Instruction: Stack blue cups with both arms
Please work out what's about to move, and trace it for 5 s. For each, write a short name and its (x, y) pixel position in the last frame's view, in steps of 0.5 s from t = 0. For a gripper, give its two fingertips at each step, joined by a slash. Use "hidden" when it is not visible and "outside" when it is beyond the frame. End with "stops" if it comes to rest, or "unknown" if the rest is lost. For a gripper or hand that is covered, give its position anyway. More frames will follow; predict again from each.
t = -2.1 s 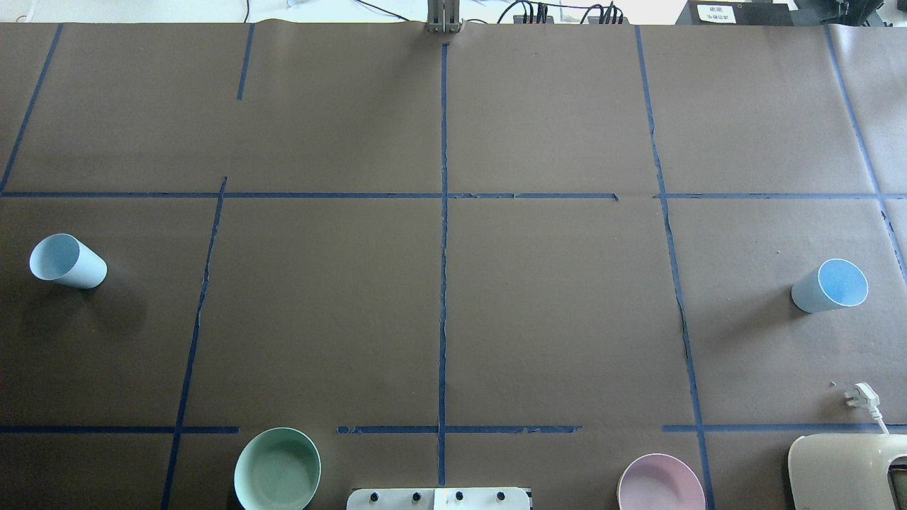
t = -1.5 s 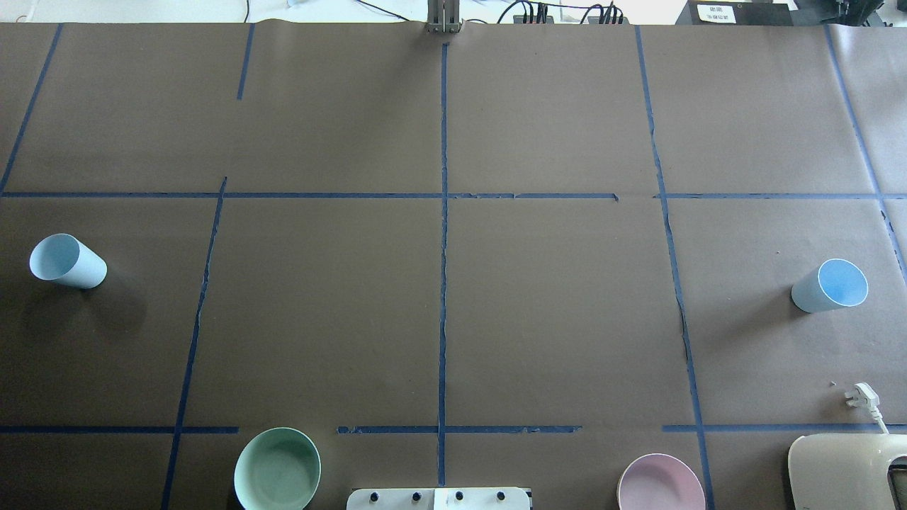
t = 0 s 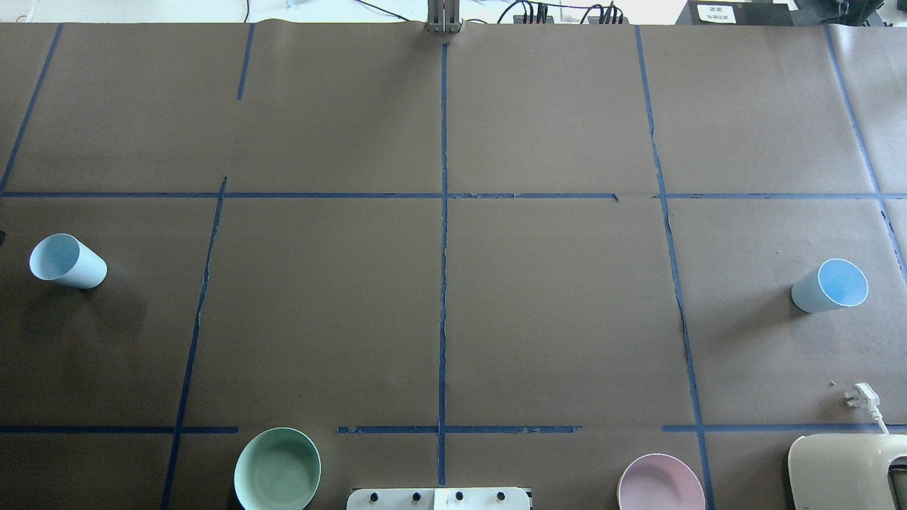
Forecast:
pale blue cup: (68, 262) (68, 262) (68, 262) (69, 262) (76, 260) (159, 245) (281, 236) (384, 236) (443, 255) stops
robot's left gripper: outside outside/(30, 244) outside/(50, 251) (26, 257)/(60, 260) (59, 255)/(61, 255) (132, 223)/(134, 223) (294, 227)/(296, 226) (417, 252)/(420, 252) (422, 261)/(426, 261) (399, 261)/(441, 257) (271, 242)/(329, 249)

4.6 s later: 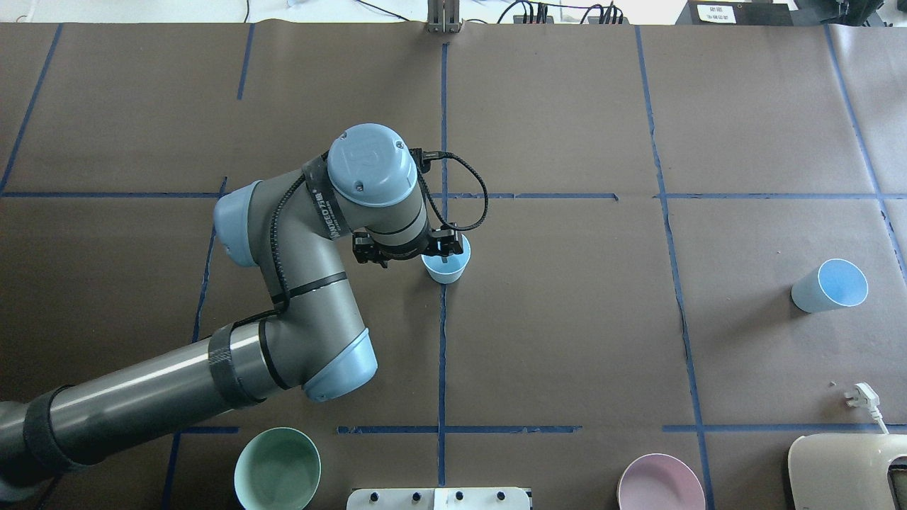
blue cup: (830, 286) (830, 286) (830, 286) (830, 286) (830, 286) (830, 286) (830, 286) (802, 266) (769, 243) (733, 221) (619, 215)
robot's left gripper: (386, 260)/(436, 257) (227, 236)/(284, 247) outside/(1, 209) outside outside outside outside outside outside outside outside
robot's right gripper: outside outside outside outside (837, 309)/(882, 306) (817, 317)/(864, 315) (808, 333)/(851, 330) (818, 337)/(824, 337) (801, 319)/(803, 319) (721, 276)/(724, 276) (574, 268)/(577, 268)

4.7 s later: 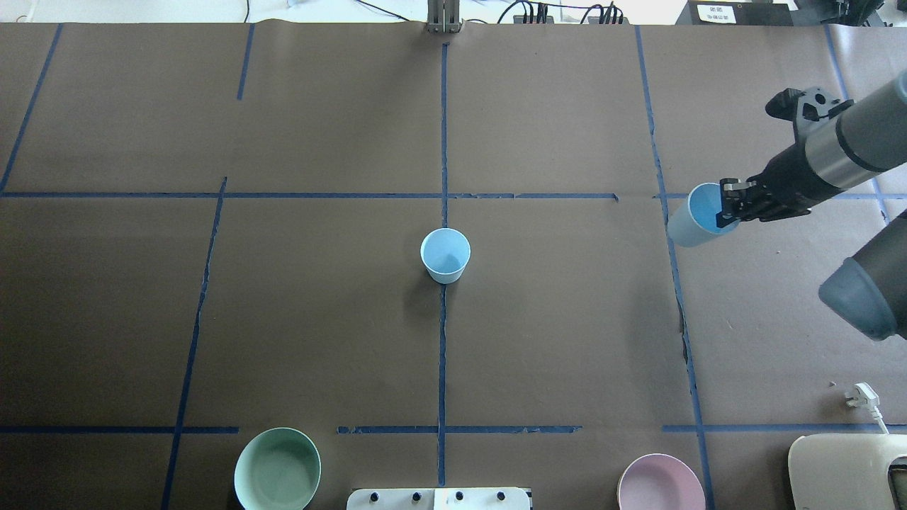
blue cup: (703, 214) (552, 218) (449, 234) (445, 242) (445, 248) stops
robot's right gripper: (657, 266)/(659, 267) (512, 268)/(514, 269) (465, 279)/(468, 280) (460, 284)/(462, 285) (447, 280)/(466, 287) (468, 258)/(522, 273) (667, 239)/(720, 237) (866, 266)/outside outside outside outside

